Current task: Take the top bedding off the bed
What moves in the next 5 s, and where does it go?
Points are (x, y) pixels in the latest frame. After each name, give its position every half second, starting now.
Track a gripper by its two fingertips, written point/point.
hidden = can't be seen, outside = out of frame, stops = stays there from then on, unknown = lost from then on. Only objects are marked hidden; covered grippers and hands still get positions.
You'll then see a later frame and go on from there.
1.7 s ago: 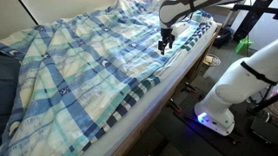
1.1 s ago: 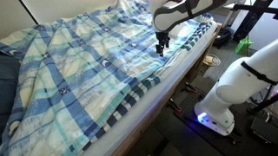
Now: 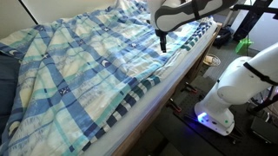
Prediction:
gripper: (164, 42)/(164, 52) (155, 50)/(158, 60) (150, 53)/(156, 63) (150, 56)/(156, 65) (149, 59)/(155, 68) (146, 65)/(154, 75) (145, 66)/(151, 74) (146, 69)/(148, 71) (147, 68)/(148, 70) (148, 67)/(148, 68) (148, 63)/(150, 66)

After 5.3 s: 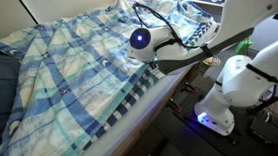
blue plaid blanket: (88, 64) (88, 63) (90, 62) (92, 61) (93, 61) (93, 60) (92, 59) (91, 58) (90, 56) (90, 54) (89, 53)
gripper: (149, 62)/(150, 63) (149, 56)/(149, 57) (155, 40)/(156, 41) (161, 36)/(161, 37) (162, 41)/(162, 42) (158, 33)/(158, 35) (143, 20)/(143, 21) (136, 22)/(136, 23) (136, 24)/(136, 25) (130, 17)/(130, 18) (121, 9)/(121, 10)

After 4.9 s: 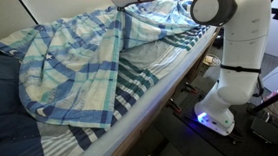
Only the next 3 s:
gripper: (123, 9)/(123, 10) (119, 7)/(119, 12) outside/(122, 10) (130, 6)/(128, 18) (139, 13)/(135, 24) (146, 17)/(142, 28) (151, 19)/(147, 31)

